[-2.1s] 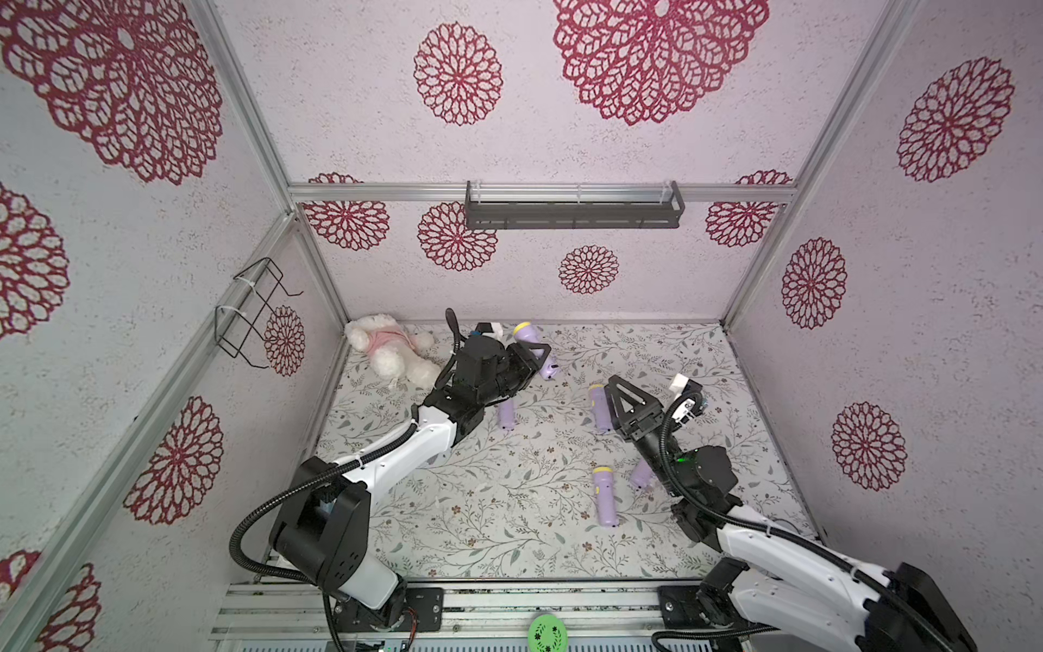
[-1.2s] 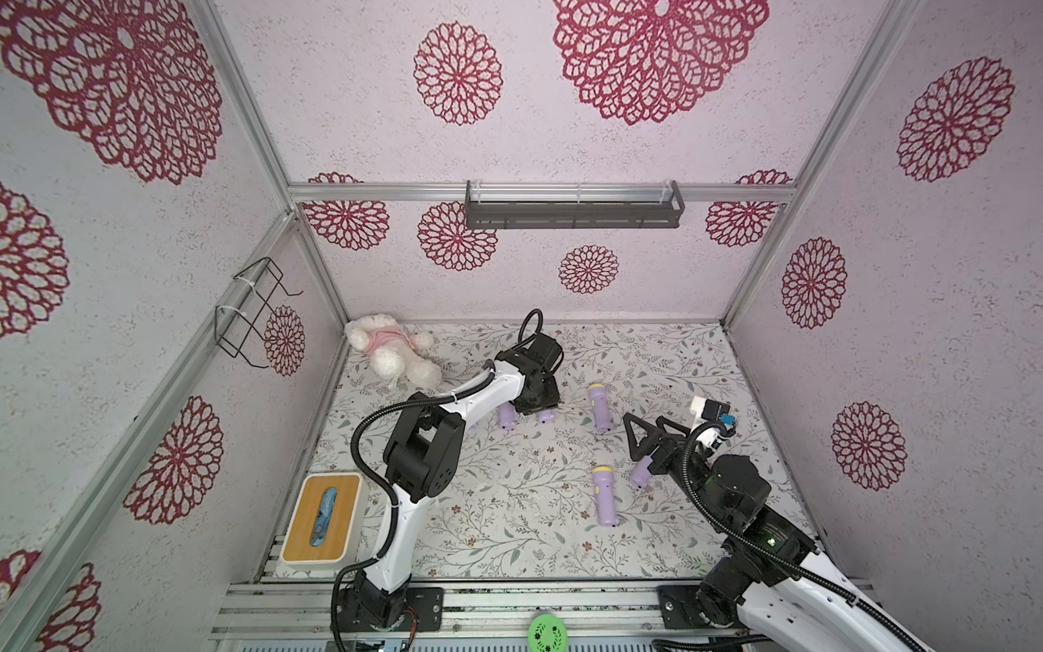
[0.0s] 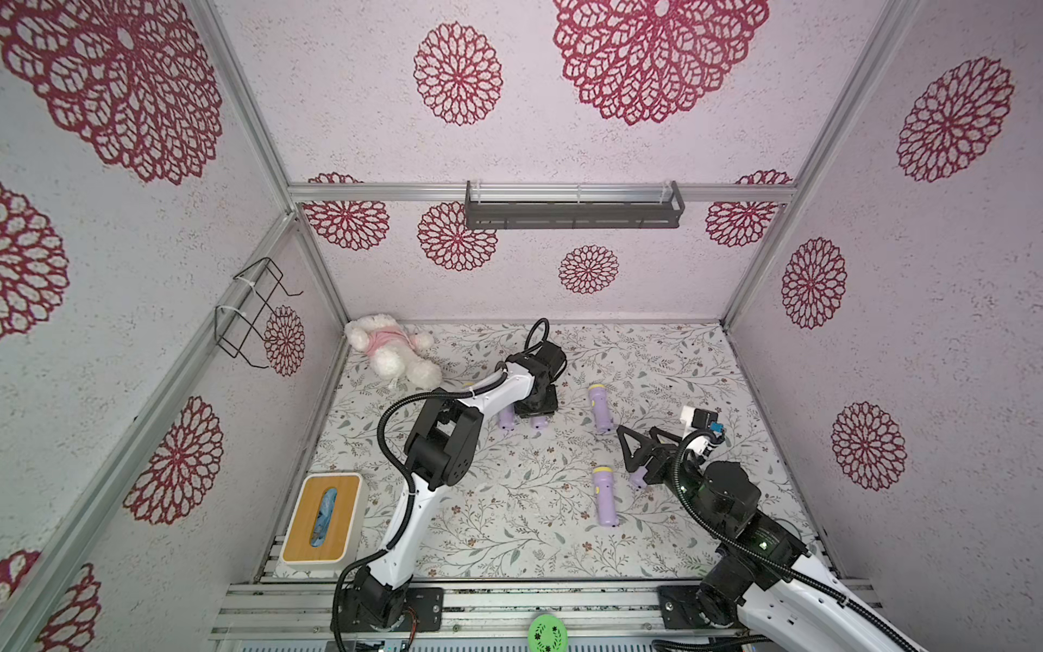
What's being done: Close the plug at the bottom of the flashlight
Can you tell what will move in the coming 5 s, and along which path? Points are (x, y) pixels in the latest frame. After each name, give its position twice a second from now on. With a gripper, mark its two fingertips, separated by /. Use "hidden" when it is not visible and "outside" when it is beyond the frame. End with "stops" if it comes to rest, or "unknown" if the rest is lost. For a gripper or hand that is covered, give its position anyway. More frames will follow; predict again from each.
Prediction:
robot's left gripper: (531, 413)/(545, 411) (530, 413)/(545, 411) (526, 412)/(548, 409) (529, 391)/(567, 388) (569, 399)/(609, 396) (577, 411)/(613, 406) (583, 413)/(612, 408) (585, 415)/(607, 412) (586, 416)/(602, 414) (586, 415)/(600, 413) (582, 397)/(597, 395)
robot's right gripper: (617, 429)/(648, 431) (618, 429)/(648, 431) (619, 429)/(650, 430) (625, 431)/(657, 434) (645, 431)/(680, 437) (650, 436)/(686, 441) (652, 439)/(688, 443) (652, 440)/(687, 444) (650, 440)/(685, 443) (644, 439)/(679, 442) (638, 436)/(672, 439)

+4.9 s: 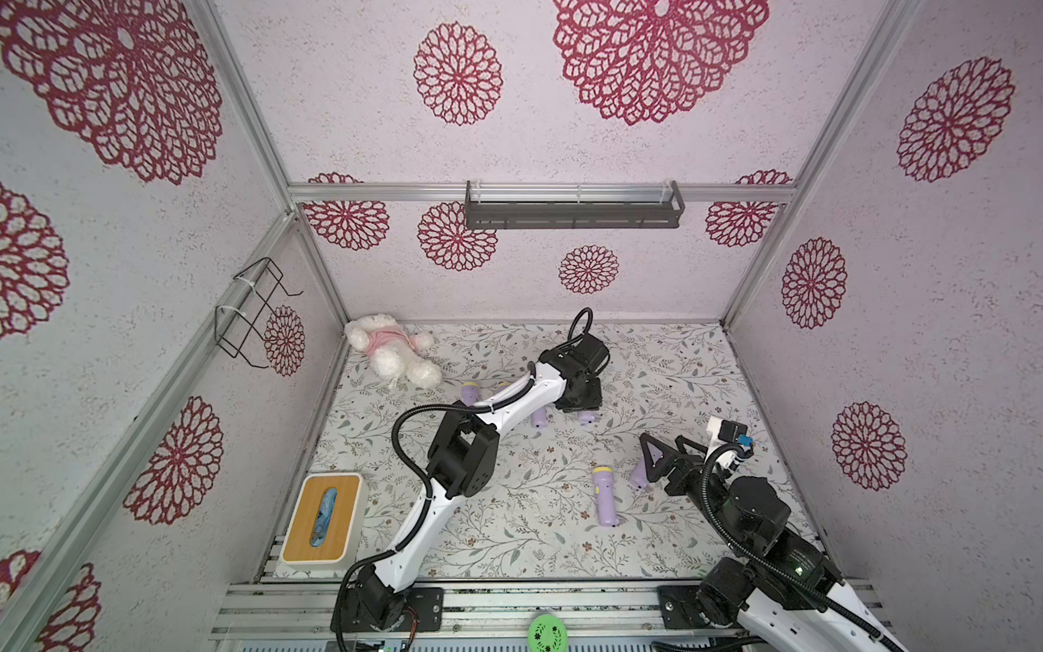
purple flashlight with yellow rim: (585, 398) (579, 374) (563, 361) (552, 357) (550, 355) (543, 360) stops
robot's left gripper: (579, 406)/(594, 404) (585, 378)/(599, 374) (565, 373)/(574, 367) (554, 369)/(560, 361) (555, 364)/(557, 356) (547, 370)/(549, 361) stops
robot's right gripper: (640, 437)/(673, 439) (621, 429)/(651, 434) (587, 410)/(610, 418) (583, 378)/(589, 394) (577, 376)/(569, 395) (561, 383)/(552, 400) (559, 383)/(549, 400) (553, 382)/(545, 397) stops

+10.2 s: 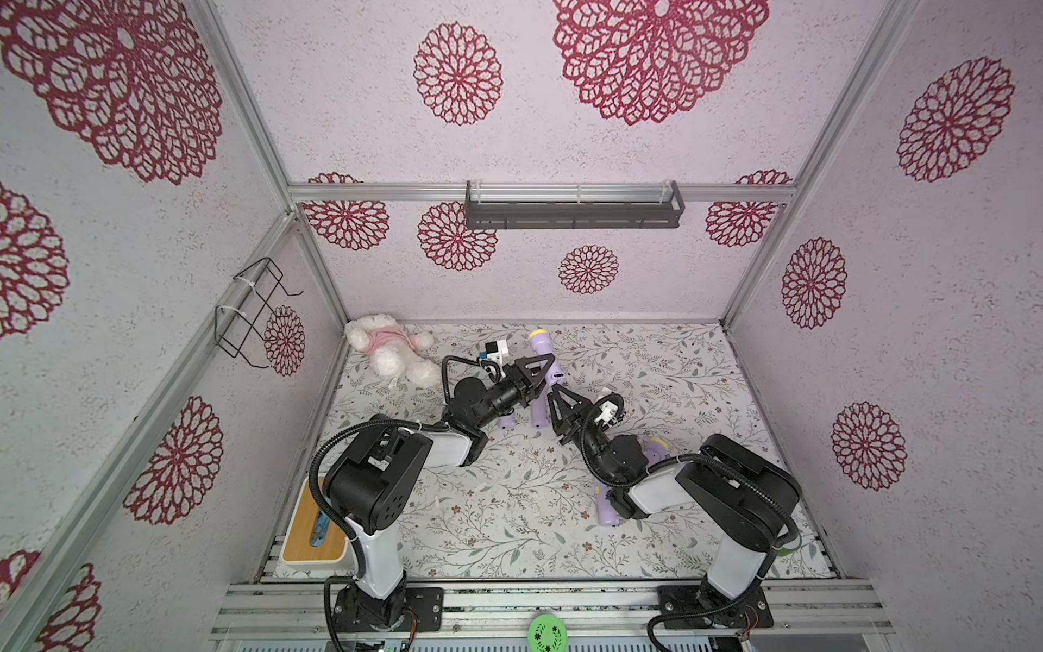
purple flashlight with yellow rim: (546, 357) (544, 360) (542, 375) (550, 381) (559, 388) (567, 396) (569, 401) stops
robot's left gripper: (555, 367)/(555, 359) (552, 371)/(553, 363) (545, 384)/(551, 375) (548, 390)/(560, 384) (557, 397)/(571, 394) (562, 402)/(576, 400) (562, 408)/(576, 405) (563, 409)/(577, 407) stops
robot's right gripper: (556, 384)/(551, 392) (562, 381)/(557, 390) (577, 378)/(572, 389) (613, 377)/(617, 392) (643, 398)/(669, 410) (648, 425)/(682, 431) (640, 434)/(674, 438) stops

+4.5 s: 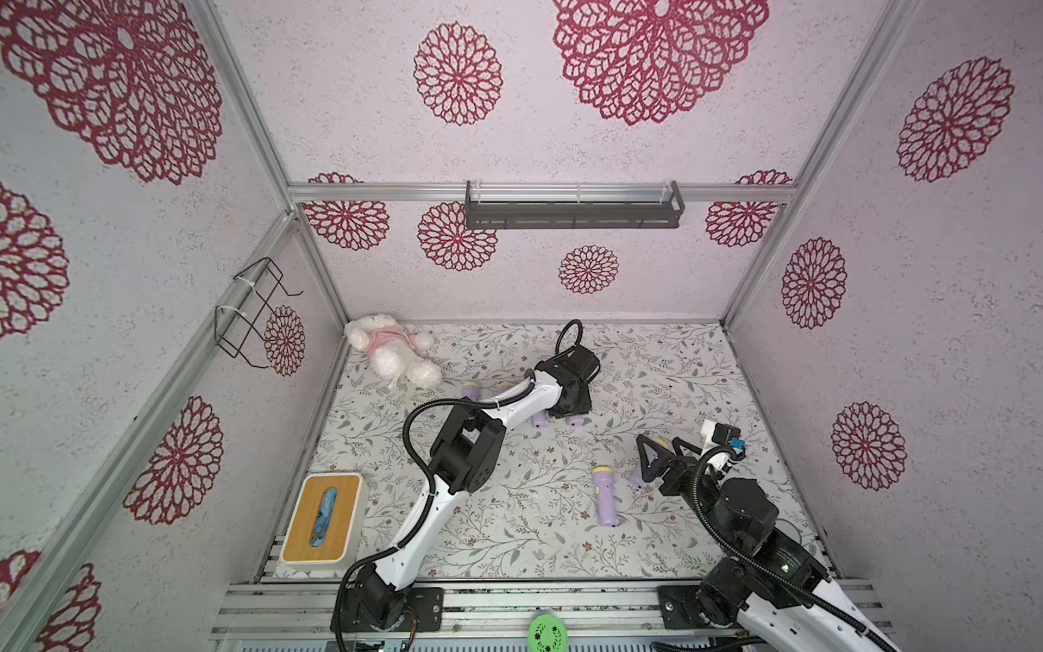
robot's left gripper: (567, 411)/(581, 408) (562, 411)/(584, 407) (562, 411)/(596, 407) (579, 459)/(622, 460) (590, 478)/(635, 481) (586, 496)/(629, 497) (587, 500)/(622, 500) (590, 503)/(618, 503) stops
robot's right gripper: (637, 438)/(671, 441) (637, 437)/(671, 441) (648, 438)/(684, 446) (682, 434)/(722, 452) (694, 441)/(737, 461) (698, 443)/(740, 463) (695, 444)/(737, 463) (691, 446)/(732, 464) stops

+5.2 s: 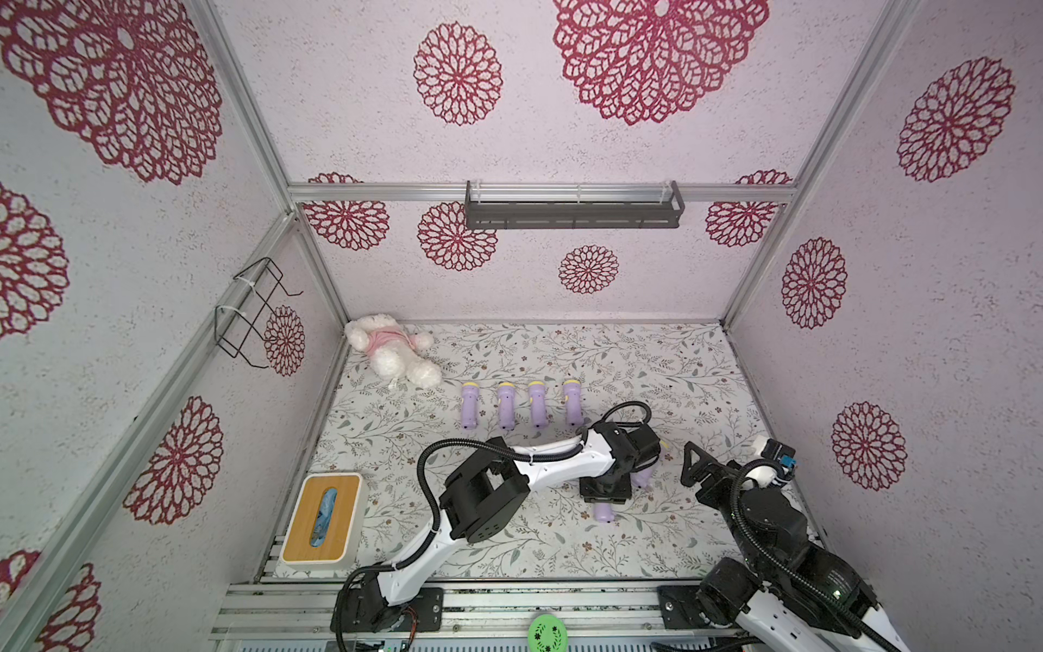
purple flashlight with yellow rim: (601, 491) (587, 443) (562, 400) (532, 369) (511, 352) stops
robot's left gripper: (593, 499)/(610, 499) (579, 450)/(596, 451) (569, 409)/(585, 411) (545, 369)/(556, 366) (518, 358)/(523, 352) (521, 353)/(521, 346) (524, 359)/(524, 351) stops
robot's right gripper: (686, 445)/(726, 463) (675, 440)/(715, 456) (664, 435)/(705, 450) (637, 423)/(674, 435) (588, 392)/(607, 405) (562, 375)/(565, 390) (549, 374)/(546, 390) (541, 374)/(537, 388) stops

